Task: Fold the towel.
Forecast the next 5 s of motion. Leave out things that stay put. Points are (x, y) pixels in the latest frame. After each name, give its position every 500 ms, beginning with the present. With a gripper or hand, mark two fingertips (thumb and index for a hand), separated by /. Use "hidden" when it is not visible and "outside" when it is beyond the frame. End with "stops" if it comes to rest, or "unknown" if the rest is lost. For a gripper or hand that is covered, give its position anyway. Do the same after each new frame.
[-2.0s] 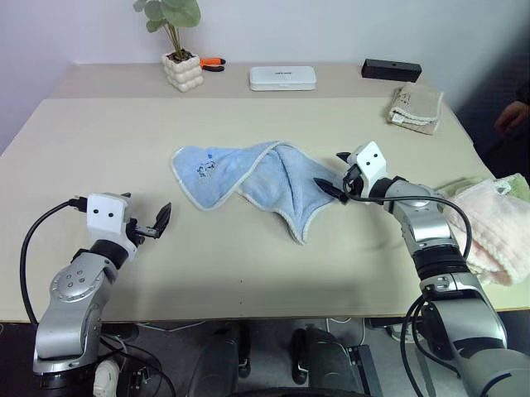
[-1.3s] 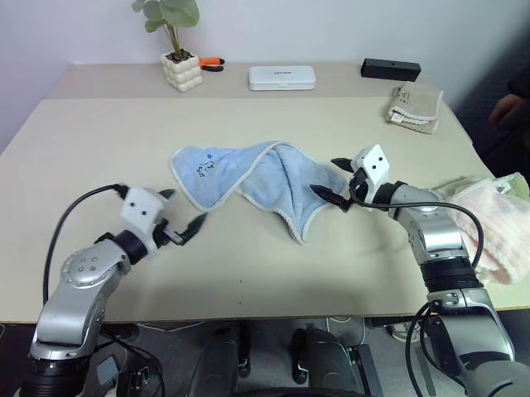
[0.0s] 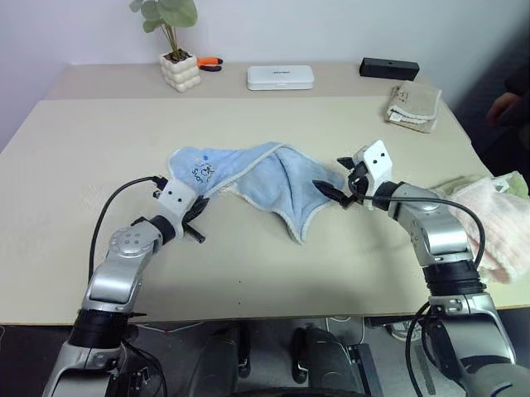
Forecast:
light blue towel: (261, 181) (258, 185) (267, 173) (242, 140) (240, 190) (237, 186) (203, 41) (230, 191) (231, 195) (231, 189) (231, 186)
left gripper: (203, 195)/(209, 198) (193, 203)/(199, 206) (172, 164)/(177, 167) (131, 147)/(136, 149) (138, 220)/(145, 223) (126, 191)/(132, 194) (56, 66)/(65, 70) (120, 232)/(125, 235) (110, 217)/(123, 221) (96, 187)/(121, 193) (109, 177)/(139, 184)
right gripper: (312, 180)/(336, 160) (325, 180)/(337, 170) (342, 143)/(346, 137) (337, 118)/(341, 112) (344, 190)/(347, 185) (338, 162)/(341, 156) (354, 35)/(359, 27) (351, 198)/(354, 194) (352, 187)/(360, 176) (344, 171)/(359, 152) (345, 170)/(360, 151)
human hand: (498, 120)/(488, 122) (497, 120)/(487, 122) (498, 119)/(488, 121) (500, 116)/(491, 119) (496, 114)/(486, 118) (499, 115)/(489, 117) outside (494, 112)/(484, 115) (491, 111)/(481, 115) stops

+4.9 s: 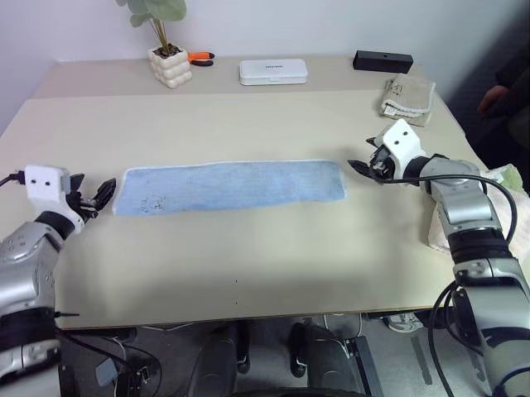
light blue towel: (231, 186) (231, 186) (236, 186) (245, 186) (259, 188) (258, 187) (255, 188) (252, 189) (250, 189) stops
left gripper: (84, 174)/(115, 178) (209, 192)/(234, 210) (230, 194)/(253, 213) (219, 191)/(244, 209) (210, 187)/(235, 204) (206, 185)/(232, 201) (205, 186)/(231, 202) (203, 185)/(229, 200) (194, 187)/(222, 200) (160, 218)/(192, 215) (168, 206)/(176, 199)
right gripper: (347, 160)/(365, 140) (339, 207)/(339, 196) (340, 205)/(338, 197) (353, 187)/(352, 180) (335, 172)/(339, 167) (301, 181)/(306, 175) (278, 191)/(290, 169) (281, 184)/(290, 169) (285, 187)/(289, 181) (261, 186)/(271, 153) (247, 198)/(257, 157)
human hand: (489, 111)/(479, 115) (496, 121)/(486, 125) (509, 139)/(500, 141) (522, 158)/(514, 157) (526, 164)/(520, 163) outside outside outside outside (500, 134)/(490, 137) (491, 135)/(482, 139)

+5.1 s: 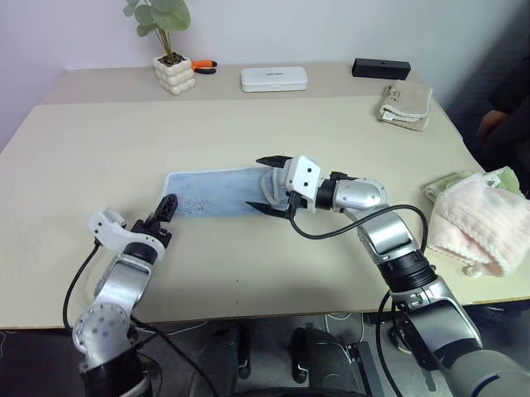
light blue towel: (246, 190) (228, 187) (204, 187) (228, 189) (226, 189) (227, 190) (225, 191) (223, 192) (277, 151) (357, 128) (375, 148)
pale pink towel: (483, 227) (483, 227) (483, 227) (483, 227) (483, 227) (483, 227) (483, 227) (483, 227) (483, 227) (487, 195) (499, 117)
left gripper: (171, 202)/(174, 194) (149, 191)/(149, 185) (148, 157)/(152, 157) (248, 186)/(253, 187) (212, 174)/(225, 181) (178, 174)/(182, 176) (178, 187)/(182, 189) (177, 200)/(181, 202) (181, 203)/(185, 204) (191, 202)/(196, 204) (198, 201)/(202, 204)
right gripper: (245, 201)/(255, 160) (248, 207)/(259, 168) (266, 201)/(282, 169) (273, 201)/(291, 171) (268, 186)/(280, 168) (250, 174)/(251, 170) (245, 186)/(244, 182) (239, 199)/(237, 194) (294, 158)/(293, 151) (371, 133)/(372, 123) (392, 142)/(397, 130)
human hand: (489, 135)/(479, 140) (523, 175)/(516, 170) outside (518, 142)/(508, 147) (495, 124)/(486, 127) (496, 121)/(487, 124) (497, 123)/(488, 125) (498, 124)/(489, 127) (494, 121)/(486, 124) (489, 115)/(480, 118) outside

